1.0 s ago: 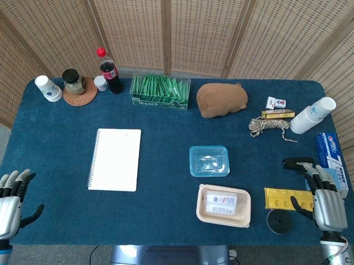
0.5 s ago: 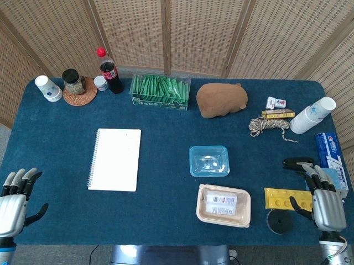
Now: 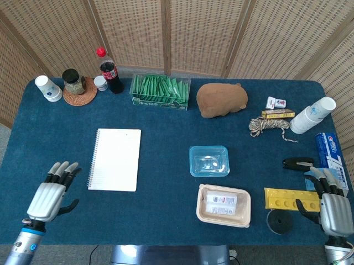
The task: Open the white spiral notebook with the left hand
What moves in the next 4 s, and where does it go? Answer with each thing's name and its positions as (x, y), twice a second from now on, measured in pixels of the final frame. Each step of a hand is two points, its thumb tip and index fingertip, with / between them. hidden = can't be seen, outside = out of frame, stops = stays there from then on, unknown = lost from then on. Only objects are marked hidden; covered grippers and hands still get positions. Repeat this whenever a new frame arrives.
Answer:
white spiral notebook: (114, 160) (114, 160) (114, 160) (114, 160) (113, 156) (109, 151) (104, 149) (93, 151) (88, 151)
left robot hand: (78, 200)/(81, 168) (118, 198)/(129, 170) (127, 196)/(138, 169) (130, 192)/(139, 166) (129, 186)/(136, 160) (116, 178)/(118, 151) (81, 173)/(72, 147) (51, 186)/(42, 158) (42, 199)/(36, 171)
right robot hand: (297, 199)/(304, 176) (305, 202)/(313, 178) (312, 204)/(321, 180) (315, 205)/(324, 181) (317, 206)/(326, 182) (319, 205)/(329, 181) (319, 204)/(330, 180) (313, 201)/(321, 178) (302, 200)/(310, 176)

